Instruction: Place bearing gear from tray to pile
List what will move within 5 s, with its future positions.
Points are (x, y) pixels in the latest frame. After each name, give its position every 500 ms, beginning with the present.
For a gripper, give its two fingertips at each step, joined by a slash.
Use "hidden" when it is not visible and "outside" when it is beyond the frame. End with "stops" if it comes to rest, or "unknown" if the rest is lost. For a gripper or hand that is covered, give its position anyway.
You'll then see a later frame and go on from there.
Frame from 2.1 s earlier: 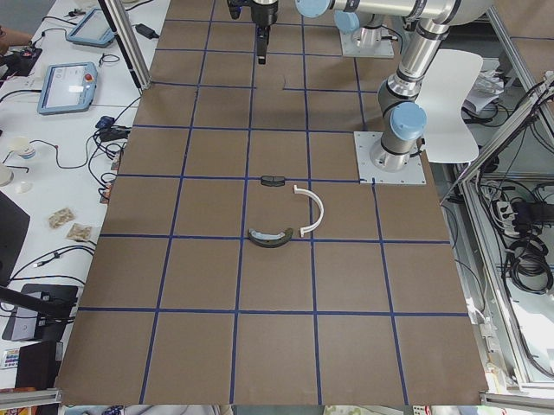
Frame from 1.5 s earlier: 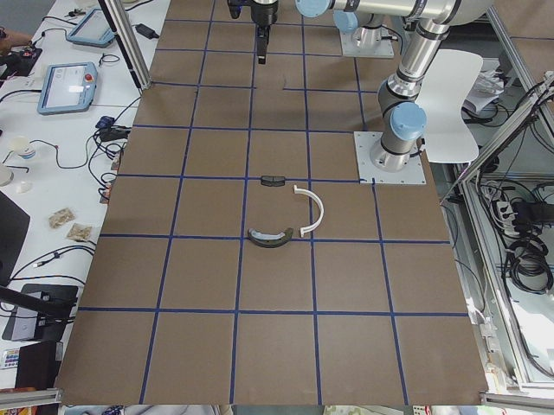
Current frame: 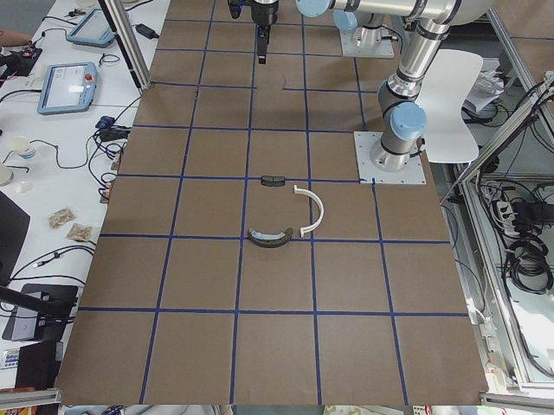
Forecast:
robot's left gripper: (262, 64)/(265, 46) (262, 64)/(265, 47) (262, 64)/(265, 46) (262, 64)/(265, 47) (262, 65)/(265, 47) (263, 65)/(265, 48) (263, 67)/(265, 49) (255, 70)/(256, 53) (254, 79)/(256, 64) (252, 89)/(254, 75) (253, 95)/(254, 82)
robot's right gripper: outside outside outside (244, 18)/(241, 15) (250, 66)/(249, 63) (257, 86)/(255, 80) (245, 60)/(240, 48) (242, 7)/outside outside outside outside

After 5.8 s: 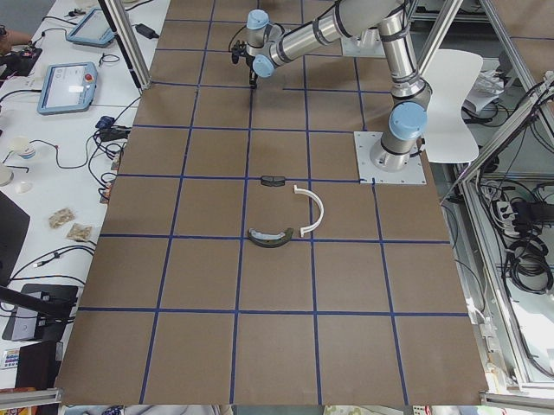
small black bearing gear: (255, 86) (243, 98) (242, 118) (247, 144) (253, 170) (261, 193) (267, 204) stops
small black bearing gear: hidden hidden hidden hidden (232, 6) (233, 34) (238, 70) (243, 86) hidden hidden hidden
robot's left gripper: (253, 89)/(254, 85) (245, 94)/(245, 90) (240, 134)/(241, 130) (253, 152)/(254, 147) (254, 167)/(255, 162) (262, 200)/(263, 195) (257, 204)/(260, 189) (236, 164)/(241, 148) (238, 137)/(240, 122) (244, 112)/(244, 98) (253, 97)/(252, 83)
robot's right gripper: outside outside outside outside outside (233, 37)/(232, 34) (241, 80)/(241, 77) (247, 89)/(246, 85) (247, 89)/(246, 80) (246, 56)/(245, 42) (259, 17)/(258, 3)

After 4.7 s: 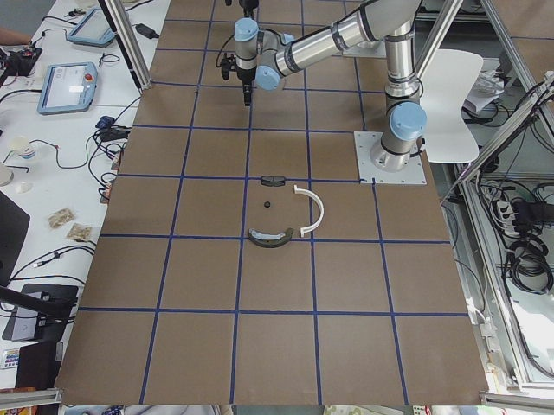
small black bearing gear: hidden hidden (253, 88) (244, 102) (235, 116) (241, 144) (255, 180) (267, 211) stops
robot's left gripper: (247, 106)/(247, 92) (254, 95)/(252, 81) (249, 93)/(249, 83) (248, 91)/(248, 87) (237, 105)/(237, 101) (244, 153)/(244, 149) (265, 207)/(266, 202) (273, 214)/(273, 208) (271, 214)/(272, 209) (268, 214)/(268, 208) (261, 212)/(262, 203)
robot's right gripper: (250, 42)/(249, 28) (260, 11)/outside (260, 7)/outside (259, 9)/outside outside outside stops

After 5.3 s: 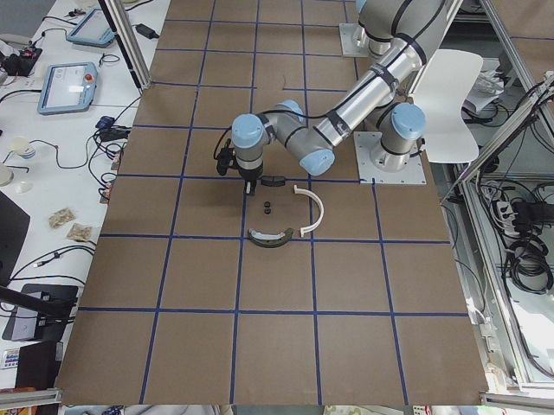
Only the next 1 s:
robot's left gripper: (252, 193)/(253, 183) (248, 122)/(248, 111) (253, 70)/(255, 56)

